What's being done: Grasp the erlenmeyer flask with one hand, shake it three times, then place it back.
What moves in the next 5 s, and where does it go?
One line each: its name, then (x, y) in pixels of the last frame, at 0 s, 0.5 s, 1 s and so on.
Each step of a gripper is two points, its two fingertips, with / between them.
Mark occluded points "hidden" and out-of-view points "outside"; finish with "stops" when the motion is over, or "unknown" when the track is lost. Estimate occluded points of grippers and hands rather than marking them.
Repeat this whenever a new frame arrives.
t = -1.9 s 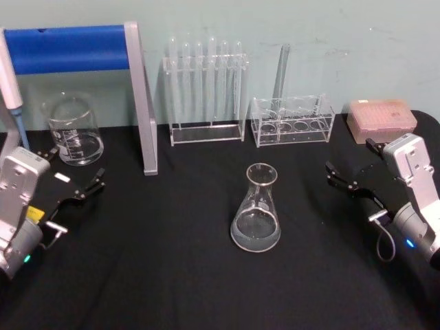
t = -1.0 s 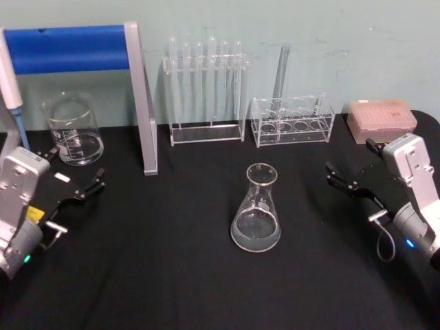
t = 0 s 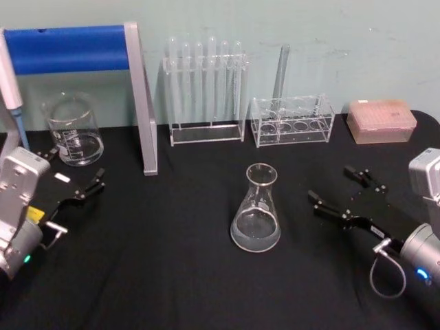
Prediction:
glass erlenmeyer flask: (256, 210) (256, 210) (256, 210) (256, 210) (256, 210) (256, 210) (256, 210) (257, 207) (259, 199) (260, 191) (246, 194)
robot's right gripper: (312, 194)/(347, 169) (287, 208)/(319, 180) (263, 208)/(293, 179) (249, 202)/(279, 174) (242, 194)/(273, 168) (239, 189)/(270, 164) (239, 189)/(270, 164) (245, 183)/(263, 168) (247, 181)/(261, 170) (250, 166)/(265, 155) (257, 149)/(272, 138)

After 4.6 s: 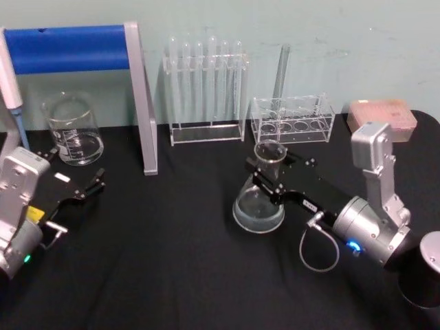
glass erlenmeyer flask: (261, 189) (242, 195) (224, 201) (206, 207) (217, 193) (264, 161) (304, 151) (274, 166) (240, 182) (257, 172) (274, 162)
robot's right gripper: (251, 161)/(266, 149) (257, 150)/(273, 138) (232, 157)/(248, 145) (189, 180)/(205, 165) (194, 171)/(210, 156) (255, 131)/(272, 121) (305, 117)/(323, 110) (276, 128)/(294, 120) (213, 162)/(230, 149) (195, 174)/(211, 159) (244, 141)/(260, 130)

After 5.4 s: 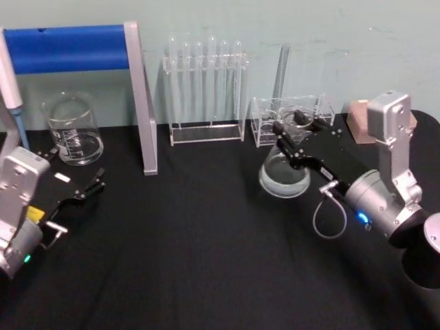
glass erlenmeyer flask: (287, 154) (302, 149) (256, 167) (217, 192) (222, 188) (237, 179) (266, 163) (284, 153) (259, 166) (251, 172) (247, 179)
robot's right gripper: (280, 124)/(297, 115) (294, 119)/(313, 111) (245, 137)/(262, 126) (201, 164)/(217, 151) (191, 171)/(206, 156) (236, 141)/(252, 130) (279, 119)/(297, 110) (276, 122)/(294, 113) (246, 138)/(262, 127) (239, 142)/(256, 131) (239, 149)/(255, 138)

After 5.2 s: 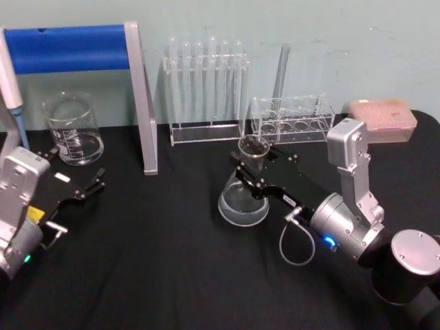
glass erlenmeyer flask: (245, 183) (238, 194) (238, 199) (237, 203) stops
robot's right gripper: (235, 154)/(251, 143) (227, 167)/(242, 155) (226, 172)/(241, 161) (225, 176)/(240, 165) (226, 179)/(240, 168) (226, 180)/(240, 169) (221, 183)/(245, 165) (217, 188)/(249, 162) (228, 199)/(260, 174) (255, 207)/(285, 180) (286, 174)/(321, 153)

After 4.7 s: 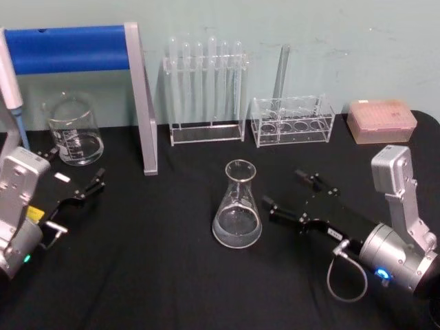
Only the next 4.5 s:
robot's right gripper: (266, 200)/(298, 174) (296, 159)/(333, 139) (295, 158)/(331, 135) stops

